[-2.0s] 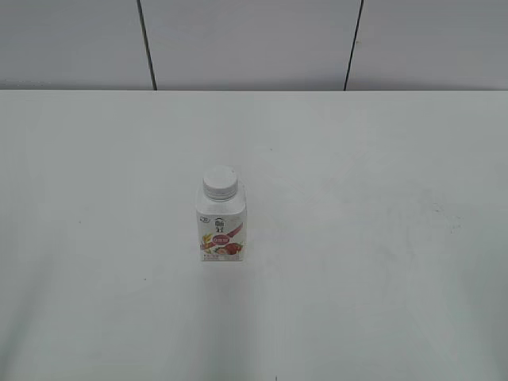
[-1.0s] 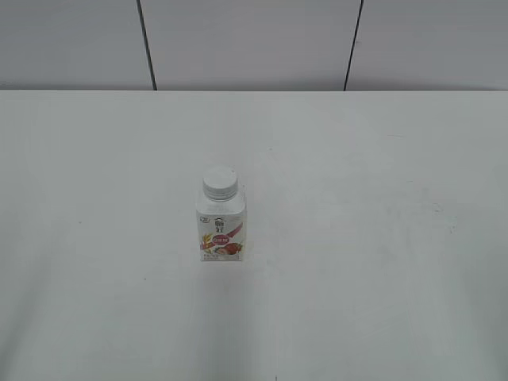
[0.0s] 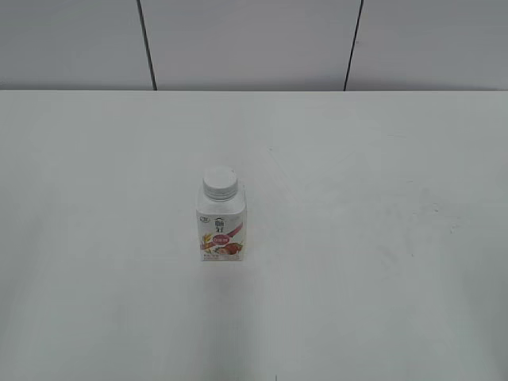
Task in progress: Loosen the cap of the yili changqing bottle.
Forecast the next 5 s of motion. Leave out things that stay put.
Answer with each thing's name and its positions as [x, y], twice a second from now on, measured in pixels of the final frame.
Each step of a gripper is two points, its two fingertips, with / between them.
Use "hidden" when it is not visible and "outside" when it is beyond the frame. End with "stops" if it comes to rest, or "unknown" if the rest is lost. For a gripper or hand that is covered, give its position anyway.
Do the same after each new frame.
robot's left gripper: outside outside outside outside [68, 138]/[90, 152] [142, 200]/[148, 231] [202, 195]/[206, 230] [216, 206]/[220, 236] [216, 209]/[219, 232] stops

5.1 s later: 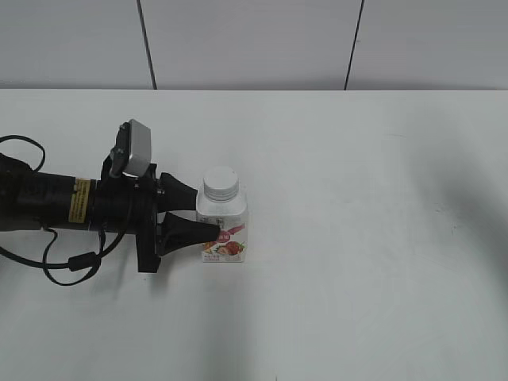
white bottle cap: [221, 181] [221, 181] [221, 181] [221, 181] [221, 181] [221, 181] [221, 181] [221, 181] [221, 181] [222, 181] [225, 165]
robot's right gripper: outside [483, 163]/outside [352, 140]/[385, 138] [237, 143]/[271, 140] [196, 166]/[236, 159] [202, 183]/[240, 175] [206, 186]/[242, 177] [204, 188]/[240, 178] [206, 189]/[236, 180] [210, 192]/[230, 175] [226, 195]/[220, 171]

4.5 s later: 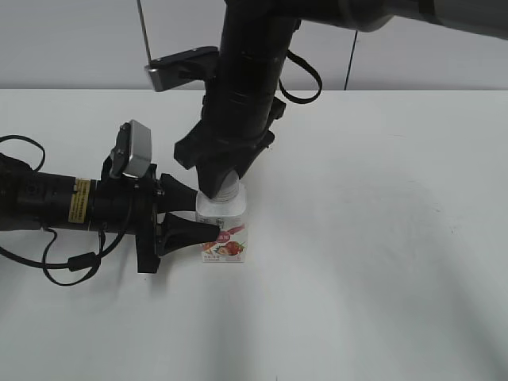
white bottle cap: [221, 182] [225, 165] [228, 149] [232, 132] [324, 129] [419, 127] [418, 154] [412, 182] [406, 210] stops
robot's left gripper: [217, 211]/[220, 233] [217, 211]/[219, 233] [217, 211]/[219, 233] [217, 211]/[219, 233] [217, 211]/[219, 233] [217, 211]/[219, 233] [217, 211]/[219, 233] [217, 211]/[219, 233] [217, 211]/[219, 233] [205, 208]/[206, 243] [154, 173]/[159, 208]
robot's right gripper: [210, 192]/[231, 176] [226, 195]/[220, 171] [227, 162]/[223, 135] [212, 140]/[245, 133] [264, 116]/[295, 113] [399, 127]/[428, 126] [414, 201]/[441, 199] [396, 205]/[423, 206] [387, 204]/[426, 204] [382, 190]/[421, 190] [393, 140]/[436, 140]

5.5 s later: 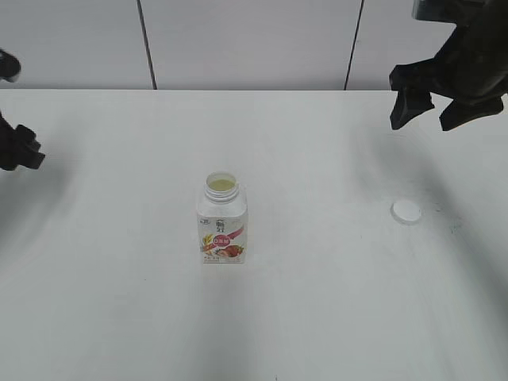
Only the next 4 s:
robot's left gripper: [5, 122]/[36, 139] outside outside outside outside outside outside stops
robot's right gripper: [396, 124]/[439, 124] [426, 84]/[472, 78] [464, 80]/outside outside outside outside outside outside outside

